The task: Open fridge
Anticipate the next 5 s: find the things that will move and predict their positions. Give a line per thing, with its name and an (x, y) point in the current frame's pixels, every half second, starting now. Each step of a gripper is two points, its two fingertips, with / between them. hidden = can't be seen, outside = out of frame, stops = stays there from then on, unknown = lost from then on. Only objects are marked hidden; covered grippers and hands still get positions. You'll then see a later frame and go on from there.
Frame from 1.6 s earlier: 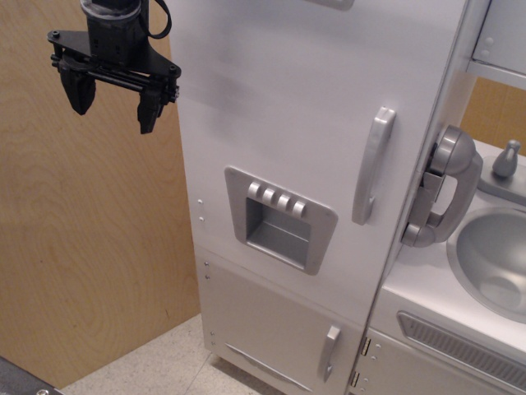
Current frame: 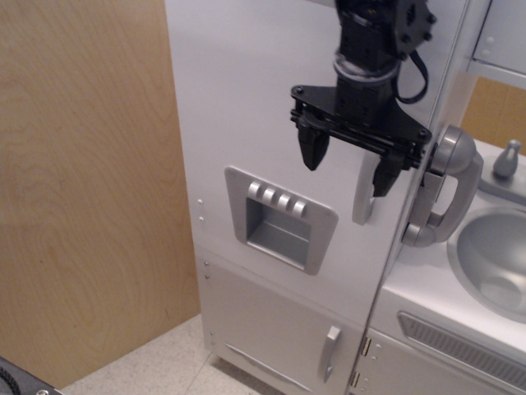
white upper fridge door: (301, 142) (301, 142) (301, 142) (296, 145) (288, 151) (286, 151) (285, 151) (285, 152) (283, 153) (247, 164) (190, 183)
black robot gripper: (311, 170)/(378, 197) (326, 177)/(374, 197) (340, 185)/(369, 198) (327, 192)/(353, 205) (296, 199)/(328, 216) (327, 232)/(379, 268) (372, 246)/(437, 292) (420, 228)/(483, 271) (389, 198)/(447, 238) (322, 195)/(383, 234) (231, 212)/(300, 250)

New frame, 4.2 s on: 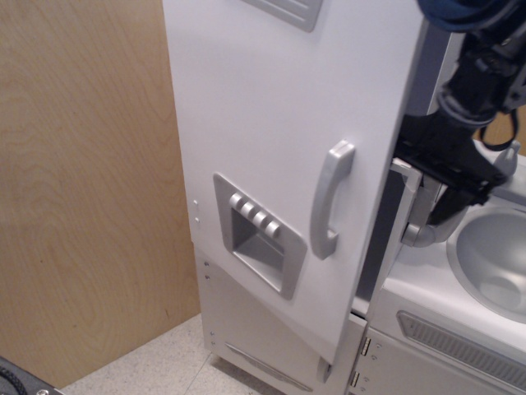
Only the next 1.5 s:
white upper fridge door: (282, 153) (224, 172) (145, 175) (97, 177)
black robot gripper: (376, 185)/(432, 225) (286, 202)/(350, 241) (205, 211)/(274, 249) (122, 184)/(184, 218)

